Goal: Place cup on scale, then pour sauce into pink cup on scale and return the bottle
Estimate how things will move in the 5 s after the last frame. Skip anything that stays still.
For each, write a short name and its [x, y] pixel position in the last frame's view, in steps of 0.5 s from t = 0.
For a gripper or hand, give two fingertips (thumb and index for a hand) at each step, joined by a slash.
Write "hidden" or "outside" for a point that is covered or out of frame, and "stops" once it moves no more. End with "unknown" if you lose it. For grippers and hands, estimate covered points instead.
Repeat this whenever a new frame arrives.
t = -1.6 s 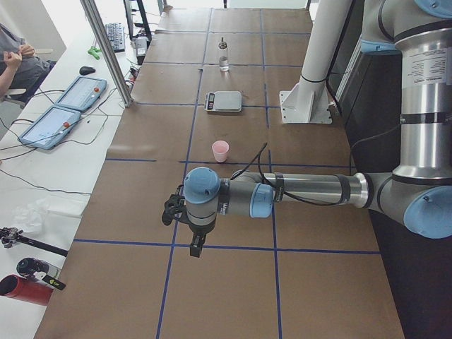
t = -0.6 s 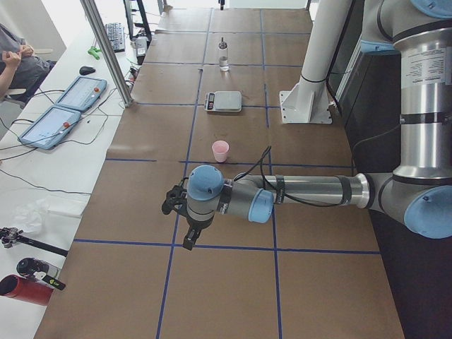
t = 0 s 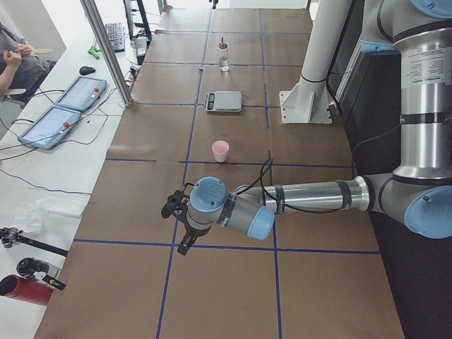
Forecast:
pink cup: [220, 151] [220, 151] [220, 151] [220, 151] [220, 151] [220, 151] [220, 151] [220, 150] [214, 132] [210, 113] [215, 97]
robot's left gripper: [185, 248]/[200, 226] [160, 224]/[180, 206] [147, 191]/[167, 175] [180, 163]/[193, 146] [206, 158]/[211, 142] [213, 161]/[215, 148] [216, 160]/[219, 149] [218, 156]/[219, 152] [215, 145]/[215, 145] [207, 111]/[207, 111] [213, 94]/[213, 94]

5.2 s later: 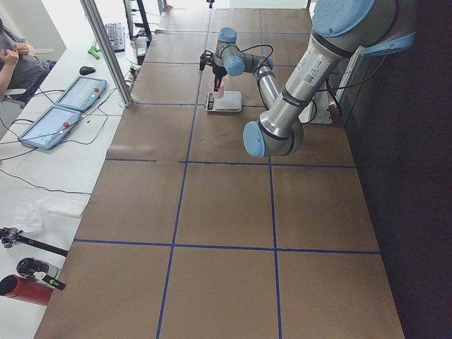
hand on the left: [2, 50]/[16, 49] [2, 50]/[16, 49] [2, 50]/[16, 49] [2, 51]/[17, 48] [10, 55]/[23, 53] [23, 62]/[33, 61] [36, 68]/[43, 70] [41, 63]/[47, 65] [38, 43]/[45, 45] [35, 23]/[43, 24] [23, 42]/[26, 45]
hand on the right: [18, 44]/[12, 48] [18, 44]/[12, 48] [18, 44]/[13, 48] [19, 44]/[14, 48] [27, 42]/[24, 46] [40, 39]/[39, 43] [53, 36]/[54, 40] [53, 39]/[53, 43] [37, 49]/[34, 53] [22, 59]/[16, 63] outside
robot's left gripper: [216, 91]/[216, 91] [222, 92]/[222, 92] [222, 94]/[223, 90] [222, 95]/[225, 84] [194, 106]/[202, 96] [156, 145]/[172, 135] [163, 207]/[177, 188] [171, 220]/[183, 199] [182, 231]/[192, 208] [187, 233]/[196, 210] [186, 231]/[195, 208]
robot's right gripper: [212, 10]/[209, 5] [212, 10]/[209, 4] [212, 10]/[209, 4] [212, 9]/[209, 4] [213, 11]/[213, 7] [223, 28]/[223, 24] [235, 42]/[235, 36] [239, 56]/[239, 48] [236, 61]/[235, 54] [234, 62]/[233, 54] [231, 62]/[230, 54]

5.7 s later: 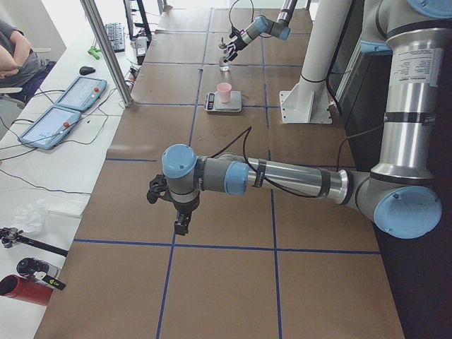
clear glass sauce bottle: [223, 57] [223, 56] [222, 55] [221, 53] [217, 48] [213, 42] [211, 49] [210, 55] stops
robot's left gripper: [186, 231]/[195, 208] [185, 231]/[195, 207] [185, 231]/[194, 207] [185, 230]/[194, 207] [188, 234]/[196, 210] [194, 243]/[203, 219] stops
robot's right gripper: [226, 63]/[226, 55] [225, 64]/[225, 56] [223, 63]/[223, 57] [221, 60]/[220, 54] [216, 53]/[215, 46] [213, 51]/[211, 44] [209, 55]/[206, 46] [211, 66]/[208, 56] [211, 67]/[207, 57] [209, 64]/[206, 56] [209, 61]/[206, 54]

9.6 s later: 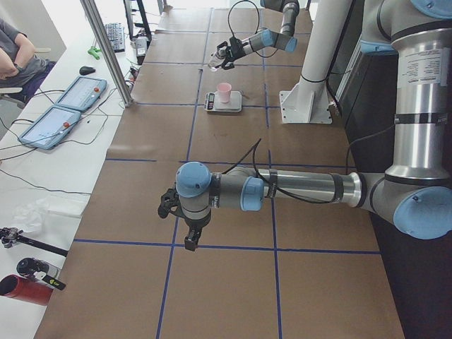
robot's right gripper: [217, 69]/[214, 59] [220, 70]/[217, 63] [221, 62]/[220, 57] [223, 60]/[222, 55] [223, 61]/[222, 56] [223, 62]/[222, 56] [223, 63]/[222, 57] [224, 63]/[223, 55] [224, 63]/[223, 55] [228, 64]/[226, 57] [234, 60]/[232, 54]

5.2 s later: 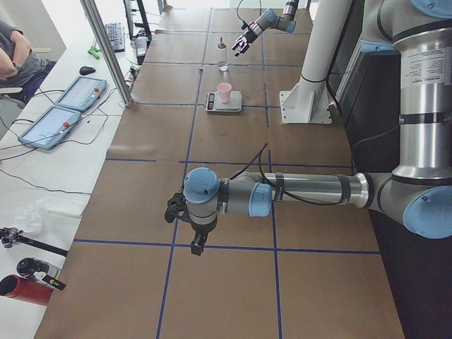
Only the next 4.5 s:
robot's right gripper: [237, 57]/[234, 51] [228, 45]/[225, 39] [214, 21]/[211, 13] [209, 1]/outside [220, 6]/outside [225, 9]/[227, 4] [225, 8]/[226, 2] [225, 5]/outside stops

